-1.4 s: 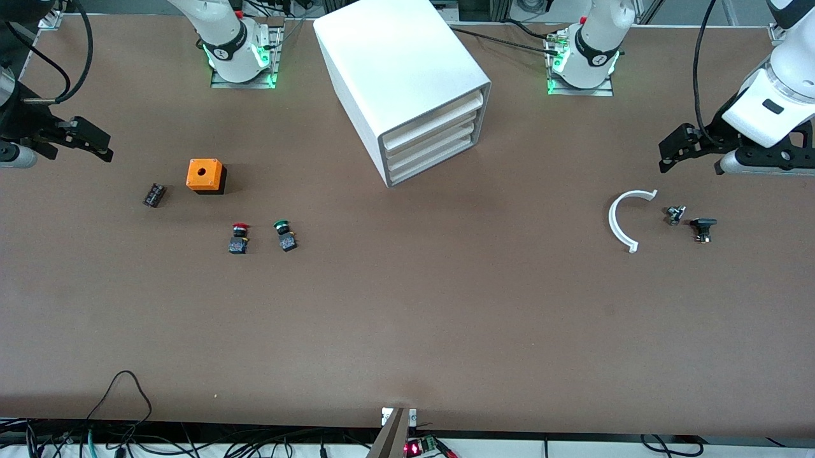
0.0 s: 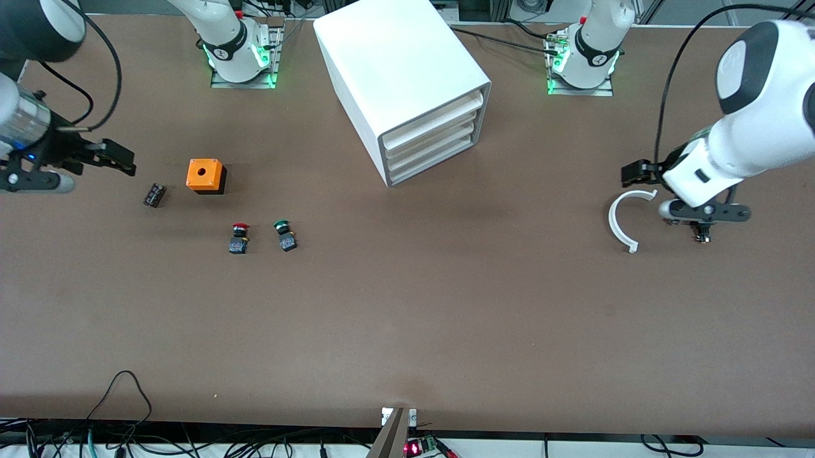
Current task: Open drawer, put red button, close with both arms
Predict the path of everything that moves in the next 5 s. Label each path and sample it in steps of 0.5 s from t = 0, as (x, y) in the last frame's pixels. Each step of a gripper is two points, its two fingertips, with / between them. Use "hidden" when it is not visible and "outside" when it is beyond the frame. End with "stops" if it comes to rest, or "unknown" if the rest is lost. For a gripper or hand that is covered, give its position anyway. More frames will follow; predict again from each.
white drawer: (413, 102) (413, 102) (413, 102) (413, 102) (413, 102) (424, 120) (448, 159) stops
robot's left gripper: (622, 182)/(666, 186) (521, 174)/(545, 176) (468, 150)/(485, 154) (453, 125)/(470, 132) (450, 120)/(459, 125) (468, 150)/(471, 152) (496, 187)/(504, 192) (588, 204)/(619, 219) (680, 161)/(734, 174) (696, 149)/(752, 157) (688, 153)/(743, 154)
robot's right gripper: (85, 172)/(133, 173) (152, 215)/(195, 211) (202, 246)/(239, 240) (219, 249)/(253, 248) (219, 248)/(252, 246) (221, 247)/(254, 244) (229, 247)/(248, 246) (231, 246)/(246, 244) (228, 241)/(243, 239) (239, 250)/(258, 245) (328, 222)/(342, 207)

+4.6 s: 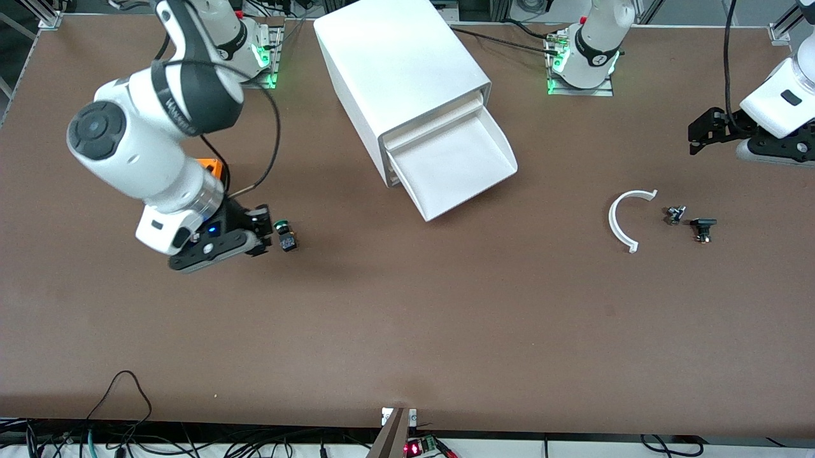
red push button: hidden (377, 176) (427, 158) (448, 141) (444, 155) (444, 158) (444, 160) (444, 163) hidden hidden hidden
white drawer: (448, 159) (448, 159) (448, 159) (448, 159) (448, 159) (448, 159) (448, 159) (448, 159) (434, 135) (419, 112) (413, 102)
robot's left gripper: (693, 150)/(748, 156) (688, 153)/(743, 154) (687, 152)/(740, 154) (685, 153)/(738, 155) (684, 157)/(736, 158) (648, 193)/(694, 192) (581, 221)/(620, 217) (505, 216)/(538, 211) (460, 178)/(493, 180) (447, 146)/(480, 151) (459, 168)/(494, 171)
robot's right gripper: (248, 250)/(266, 243) (345, 213)/(357, 197) (439, 167)/(441, 150) (460, 150)/(457, 135) (455, 162)/(450, 148) (456, 168)/(449, 151) (457, 179)/(449, 147) (356, 228)/(381, 194) (233, 238)/(283, 229) (114, 215)/(165, 219) (108, 210)/(158, 215)

